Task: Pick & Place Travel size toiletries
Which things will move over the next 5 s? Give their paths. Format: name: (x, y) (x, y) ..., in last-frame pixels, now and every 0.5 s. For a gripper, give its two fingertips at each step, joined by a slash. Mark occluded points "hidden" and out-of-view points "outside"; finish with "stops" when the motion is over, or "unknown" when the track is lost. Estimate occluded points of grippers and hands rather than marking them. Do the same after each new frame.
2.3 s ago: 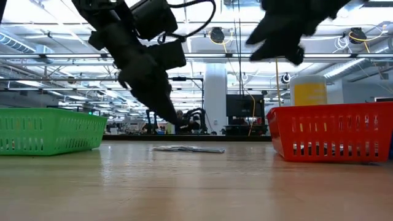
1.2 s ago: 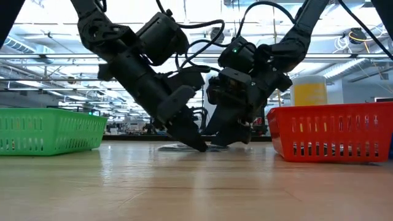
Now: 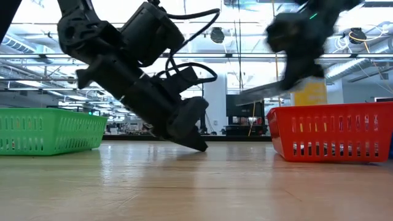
red plastic basket: (332, 132) (332, 132) (332, 132) (332, 132) (337, 132) (340, 133) (343, 133) stops
robot's left gripper: (205, 150)/(205, 150) (199, 143)/(200, 143) (197, 145)/(197, 145) (198, 146)/(198, 146) (254, 140)/(254, 140) (285, 145)/(286, 145) (211, 123)/(211, 123) (200, 111)/(200, 111) (161, 77)/(161, 77) (124, 57)/(124, 57) (99, 44)/(98, 44)
robot's right gripper: (273, 84)/(273, 85) (341, 53)/(342, 54) (312, 90)/(320, 94) (307, 57)/(319, 70) (340, 30)/(341, 44) (367, 31)/(365, 41) (296, 108)/(297, 109) (309, 112)/(309, 112) (261, 85)/(261, 85) (293, 59)/(293, 59) (318, 37)/(317, 37)

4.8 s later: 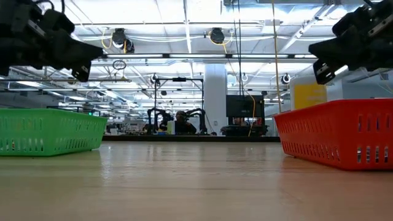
robot's left gripper: (105, 53)/(105, 53) (99, 46)/(99, 46) (99, 46)/(98, 44) (100, 46)/(99, 44) (100, 46)/(99, 44) (100, 46)/(99, 44) (93, 52)/(92, 52) (94, 53)/(93, 53) (98, 58)/(97, 57) stops
robot's right gripper: (309, 42)/(309, 42) (302, 52)/(302, 52) (299, 60)/(299, 60) (317, 58)/(317, 58) (316, 51)/(316, 51) stops

